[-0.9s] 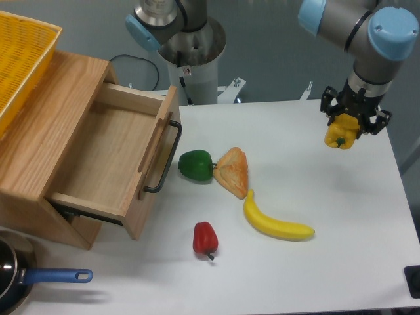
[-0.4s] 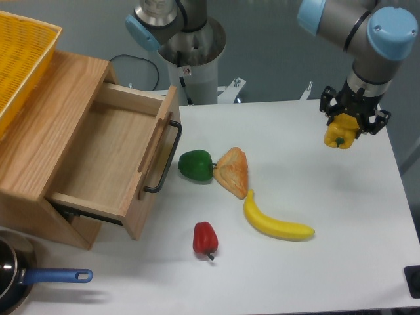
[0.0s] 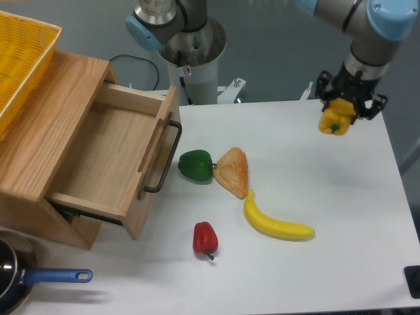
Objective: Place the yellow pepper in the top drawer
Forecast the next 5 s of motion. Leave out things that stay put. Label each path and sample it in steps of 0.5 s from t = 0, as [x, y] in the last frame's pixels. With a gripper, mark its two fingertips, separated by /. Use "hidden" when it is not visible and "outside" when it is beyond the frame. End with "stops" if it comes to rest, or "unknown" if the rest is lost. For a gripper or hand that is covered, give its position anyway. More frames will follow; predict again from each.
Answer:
yellow bell pepper: [337, 117] [307, 96] [254, 81] [221, 84] [187, 86] [154, 89] [139, 99] [124, 110] [119, 117] [116, 124] [115, 129]
gripper: [351, 118]/[336, 112] [318, 97]/[303, 90] [262, 83]/[247, 76] [218, 81]/[202, 74] [185, 79]/[168, 73] [166, 93]/[148, 87] [143, 110]/[126, 104] [137, 116]/[119, 110] [128, 123]/[111, 117] [130, 132]/[113, 126] [128, 135]/[112, 129]

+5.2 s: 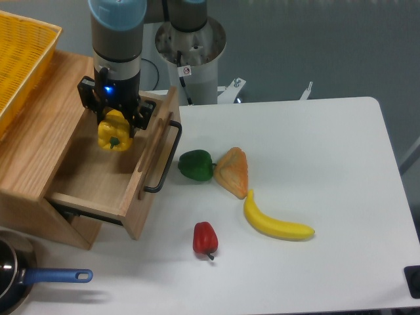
yellow bell pepper: [115, 131] [115, 133] [116, 137] [116, 139] [117, 139] [117, 140] [117, 143] [120, 148] stops
gripper: [128, 137]/[111, 131] [128, 140]/[112, 134] [129, 144]/[113, 138] [131, 146]/[110, 138] [134, 146]/[110, 138] [135, 147]/[111, 138] [135, 147]/[107, 137] [136, 148]/[106, 137] [138, 148]/[106, 136] [136, 140]/[103, 129] [138, 133]/[101, 121]

